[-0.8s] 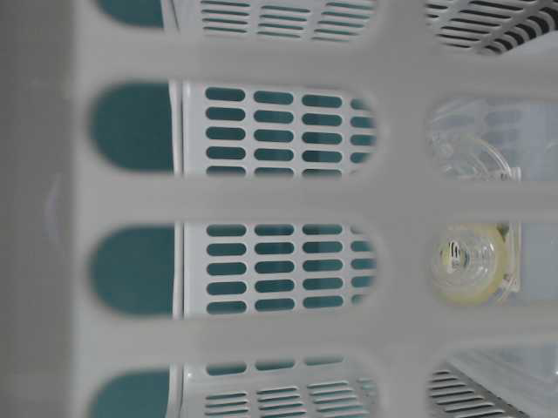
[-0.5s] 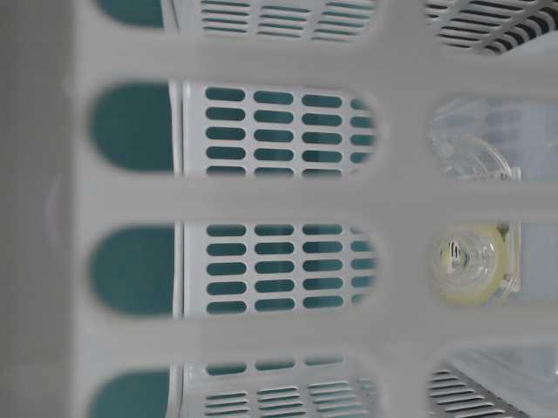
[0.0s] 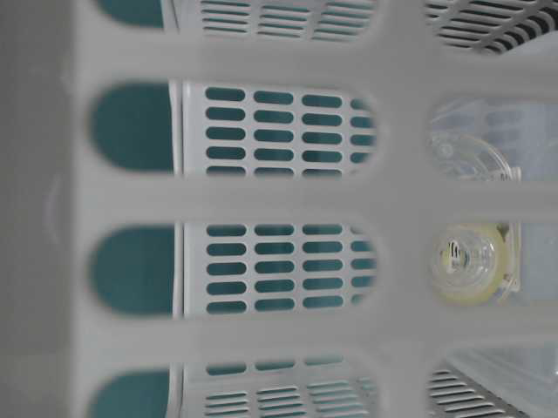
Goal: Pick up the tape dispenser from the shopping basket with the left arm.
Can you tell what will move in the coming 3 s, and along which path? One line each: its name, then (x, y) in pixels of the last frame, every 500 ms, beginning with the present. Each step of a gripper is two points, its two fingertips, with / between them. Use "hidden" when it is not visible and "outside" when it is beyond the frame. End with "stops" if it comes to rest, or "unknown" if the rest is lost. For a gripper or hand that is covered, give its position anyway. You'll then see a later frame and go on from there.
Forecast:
clear tape dispenser with yellowish tape: (466, 221) (466, 221) (375, 216) (284, 211) hidden hidden hidden
black robot gripper: outside (237, 300)/(237, 269) (244, 274)/(247, 260) (252, 248)/(256, 251) outside outside outside

